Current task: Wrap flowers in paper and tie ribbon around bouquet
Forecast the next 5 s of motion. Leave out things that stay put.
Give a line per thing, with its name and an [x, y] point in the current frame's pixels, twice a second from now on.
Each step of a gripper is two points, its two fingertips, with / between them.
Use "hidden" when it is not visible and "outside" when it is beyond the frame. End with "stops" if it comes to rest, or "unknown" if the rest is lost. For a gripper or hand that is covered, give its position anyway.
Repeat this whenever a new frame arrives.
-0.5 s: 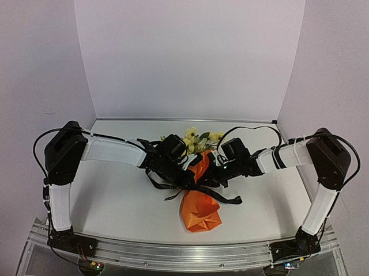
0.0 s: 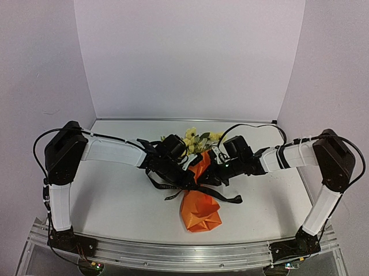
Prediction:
left gripper: [191, 189]/[194, 186] [191, 189]/[194, 186] [191, 189]/[194, 186] [191, 189]/[194, 187] [190, 190]/[194, 187] [191, 190]/[195, 187] [173, 192]/[178, 189] [162, 193]/[167, 191] [161, 195]/[166, 193] [161, 197]/[166, 195] [154, 204]/[161, 201]
right gripper: [199, 183]/[197, 181] [205, 186]/[203, 184] [211, 188]/[209, 186] [218, 189]/[216, 187] [228, 184]/[226, 182] [231, 181]/[229, 179] stops

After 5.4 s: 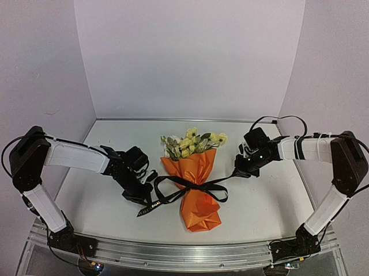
black printed ribbon: [189, 189] [190, 188] [190, 188] [189, 188] [189, 189] [189, 189] [189, 187] [189, 186] [186, 186] [180, 186] [181, 186]
left gripper: [146, 205]/[151, 204] [146, 205]/[151, 204] [149, 199]/[155, 197] [152, 194]/[159, 190] [155, 192]/[162, 188] [158, 192]/[164, 188] [157, 186]/[161, 183] [151, 184]/[155, 182] [144, 184]/[148, 182] [136, 181]/[139, 179] [137, 159]/[140, 157]
right gripper: [234, 177]/[232, 174] [241, 178]/[239, 176] [237, 184]/[235, 182] [232, 191]/[231, 188] [228, 195]/[226, 192] [224, 199]/[222, 195] [228, 198]/[226, 194] [233, 197]/[231, 193] [232, 199]/[229, 194] [227, 201]/[225, 196] [235, 194]/[231, 187]

